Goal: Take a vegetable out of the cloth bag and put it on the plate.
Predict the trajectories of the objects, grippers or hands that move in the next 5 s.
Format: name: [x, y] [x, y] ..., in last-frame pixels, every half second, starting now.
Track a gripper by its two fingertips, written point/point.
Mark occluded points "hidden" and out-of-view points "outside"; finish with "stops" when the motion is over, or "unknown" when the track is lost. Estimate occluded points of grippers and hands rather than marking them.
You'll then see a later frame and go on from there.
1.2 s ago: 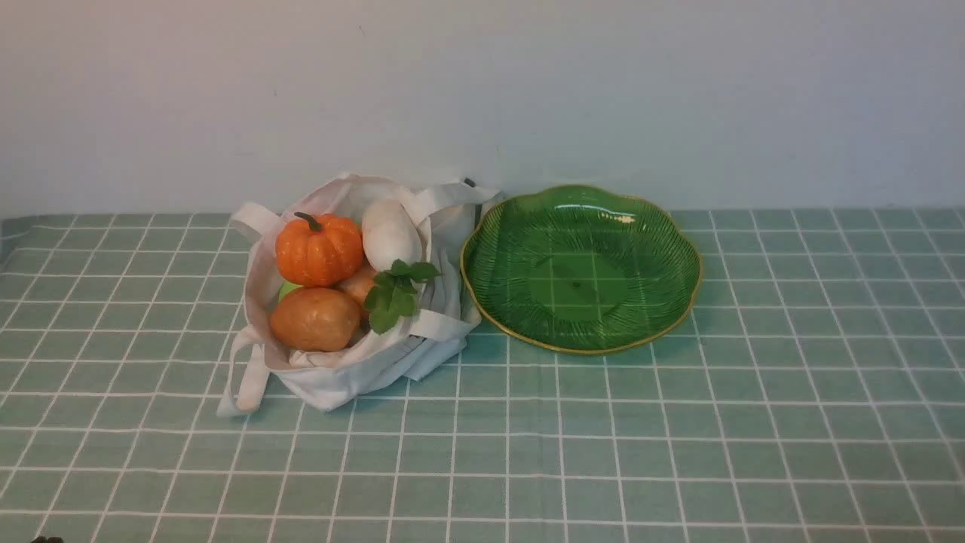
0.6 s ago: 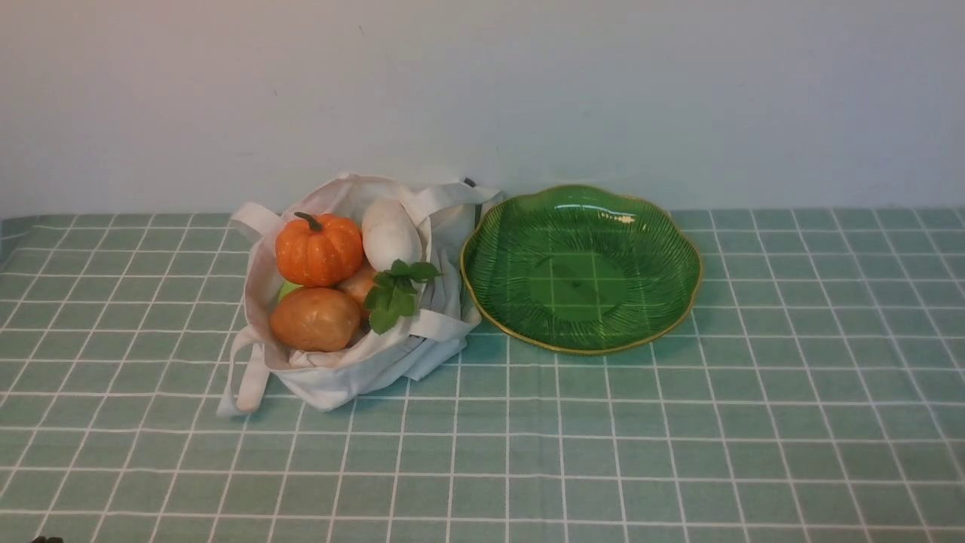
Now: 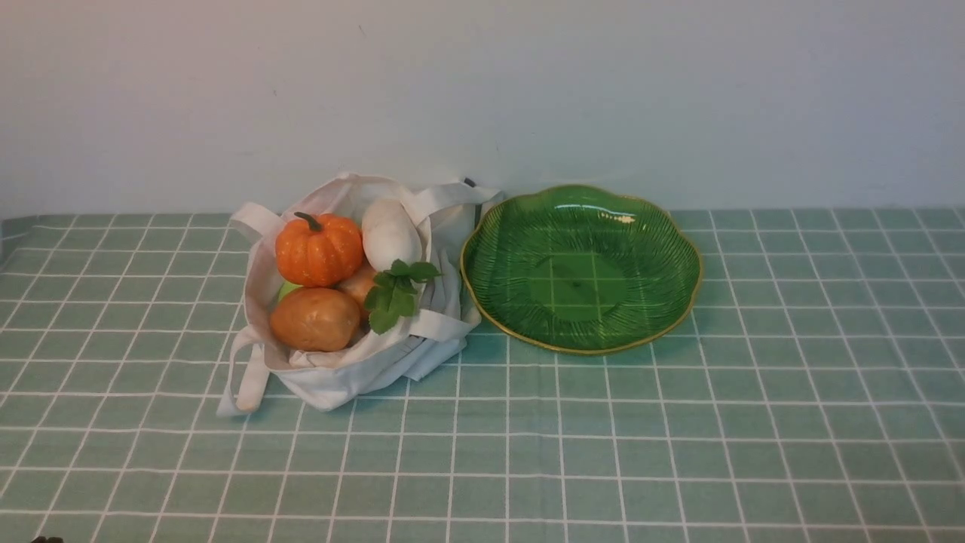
small orange pumpkin: [318, 250] [318, 250] [318, 250] [318, 250] [318, 250] [318, 250] [317, 251] [304, 211] [338, 154] [549, 170] [594, 274]
robot's left gripper: outside outside outside [130, 510]/[130, 510] [143, 429]/[146, 428] [225, 272]/[279, 268] [271, 224]/[339, 236] [282, 243]/[337, 253] [253, 102]/[322, 105] [536, 165]/[597, 174] [552, 224]/[616, 239]

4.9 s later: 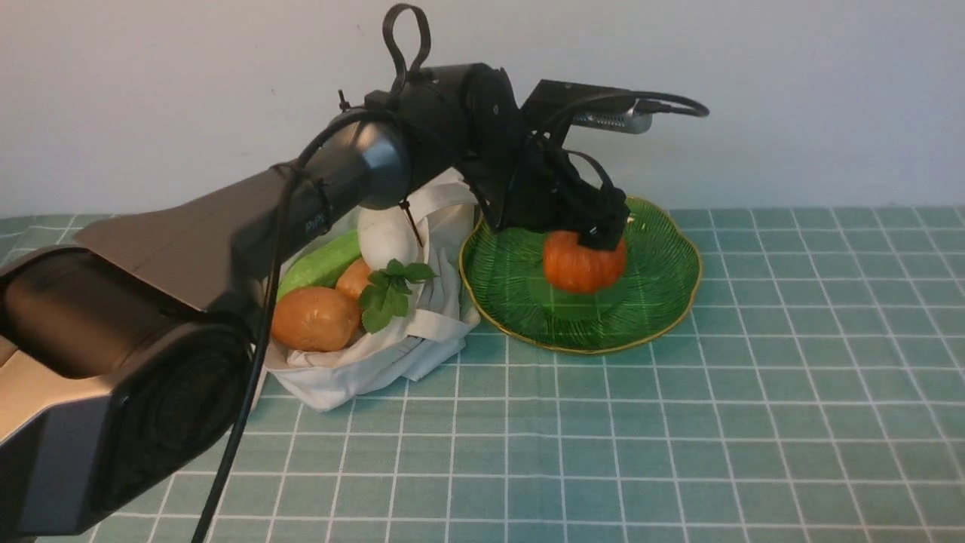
small orange pumpkin: [585, 258] [609, 288] [617, 279] [625, 270] [632, 262] stops
robot's left gripper: [553, 226]/[615, 240] [550, 206]/[610, 224] [508, 70]/[508, 70] [344, 63]/[344, 63] [181, 363]/[181, 363] [181, 431]/[181, 431] [197, 536]/[197, 536] outside outside stops

